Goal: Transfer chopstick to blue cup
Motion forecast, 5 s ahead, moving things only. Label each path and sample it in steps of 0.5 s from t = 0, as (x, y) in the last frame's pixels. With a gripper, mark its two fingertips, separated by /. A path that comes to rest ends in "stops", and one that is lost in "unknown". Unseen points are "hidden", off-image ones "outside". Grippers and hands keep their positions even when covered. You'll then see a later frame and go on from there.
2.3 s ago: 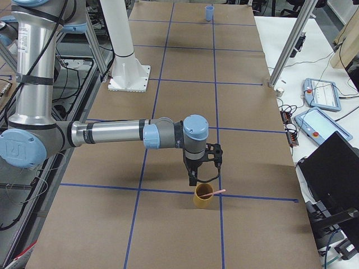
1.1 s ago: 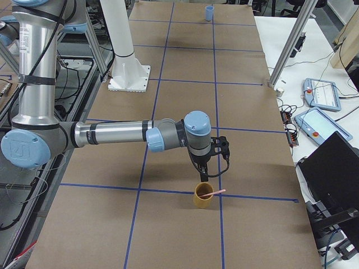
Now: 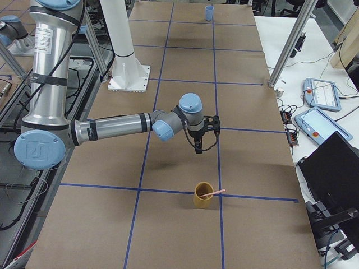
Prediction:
blue cup: (209, 13) (209, 13) (209, 13) (210, 13) (212, 14) (214, 15) (211, 25) (203, 44) (195, 62) (191, 72) (190, 74)
robot's left gripper: outside/(209, 4) (210, 7)/(207, 11) (211, 11)/(208, 16) (208, 15)/(208, 16) (208, 12)/(208, 12) (214, 9)/(214, 9) (212, 29)/(212, 29) (202, 51)/(202, 51) (193, 71)/(193, 72) (190, 76)/(190, 76) (190, 75)/(190, 77)

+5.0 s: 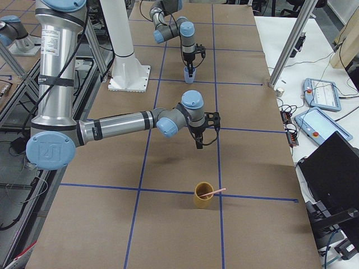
pink chopstick: (211, 194) (211, 194) (211, 194) (211, 194) (211, 194) (211, 194) (211, 194) (211, 193) (211, 192) (213, 185) (216, 179)
robot's left gripper: (190, 74)/(191, 77) (199, 52)/(199, 59) (216, 23)/(213, 30) (224, 4)/(219, 9) outside outside stops
robot's right gripper: (200, 133)/(201, 148) (201, 133)/(202, 147) (203, 137)/(205, 152) (207, 148)/(210, 165) (213, 164)/(215, 182) (224, 178)/(223, 196) (227, 184)/(225, 199) (224, 185)/(222, 197) (221, 188)/(221, 189) (222, 182)/(222, 184) (228, 177)/(228, 179)

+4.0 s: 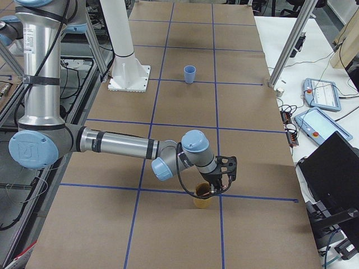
pink chopstick: (210, 193) (213, 186) (216, 179) (220, 166) (228, 137) (221, 95) (213, 70) (203, 62) (198, 64) (195, 67) (194, 68)
robot's right gripper: (222, 188)/(221, 190) (221, 182)/(221, 184) (227, 178)/(227, 180) (238, 161)/(238, 163) (243, 128)/(243, 129) (234, 87)/(234, 88) (222, 62)/(221, 63) (212, 58)/(211, 59) (206, 60)/(206, 61) (202, 63)/(201, 63) (201, 61)/(199, 64)

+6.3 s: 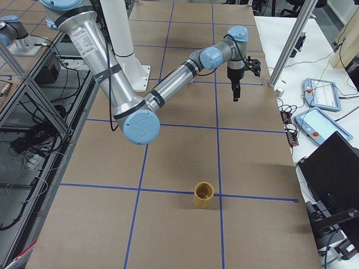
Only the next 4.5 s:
robot's right gripper: (234, 91)/(236, 103) (226, 132)/(231, 148) (197, 168)/(201, 187) (193, 171)/(195, 191) stops

